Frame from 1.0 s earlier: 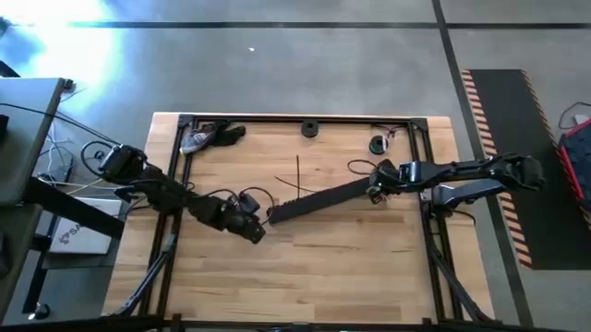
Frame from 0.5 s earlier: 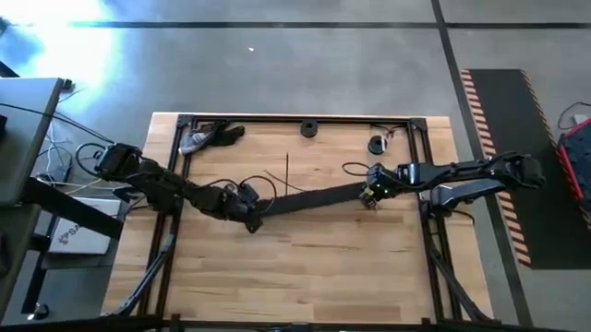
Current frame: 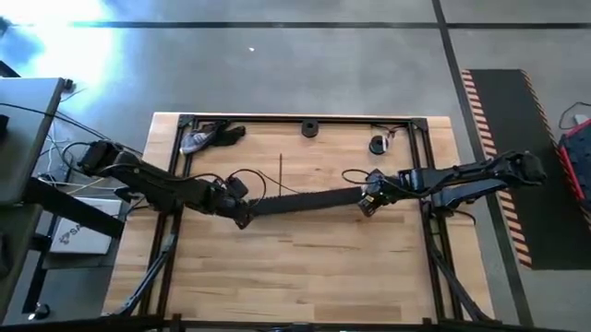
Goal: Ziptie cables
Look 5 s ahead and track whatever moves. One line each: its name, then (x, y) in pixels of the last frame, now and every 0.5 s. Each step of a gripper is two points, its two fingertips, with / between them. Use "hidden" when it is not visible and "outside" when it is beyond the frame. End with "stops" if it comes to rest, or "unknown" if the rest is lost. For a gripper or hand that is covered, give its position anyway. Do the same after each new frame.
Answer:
left gripper: (251, 214)/(249, 208) (253, 213)/(251, 207) (253, 212)/(251, 207) (250, 212)/(248, 208) (240, 203)/(239, 200) (227, 184)/(226, 182) (223, 185)/(222, 184) (232, 184)/(232, 182) (236, 191)/(236, 189) stops
right gripper: (360, 201)/(361, 196) (358, 202)/(359, 197) (359, 204)/(360, 199) (363, 207)/(364, 203) (367, 207)/(368, 204) (371, 197)/(372, 196) (373, 193)/(373, 191) (372, 195)/(373, 193) (371, 186)/(371, 184) stops

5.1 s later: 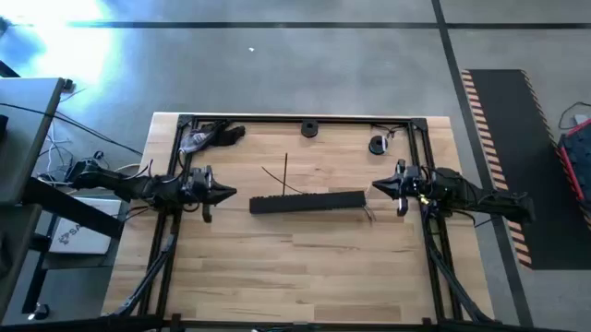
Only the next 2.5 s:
left gripper: (237, 192)/(237, 190) (236, 188)/(235, 186) (234, 183)/(234, 181) stops

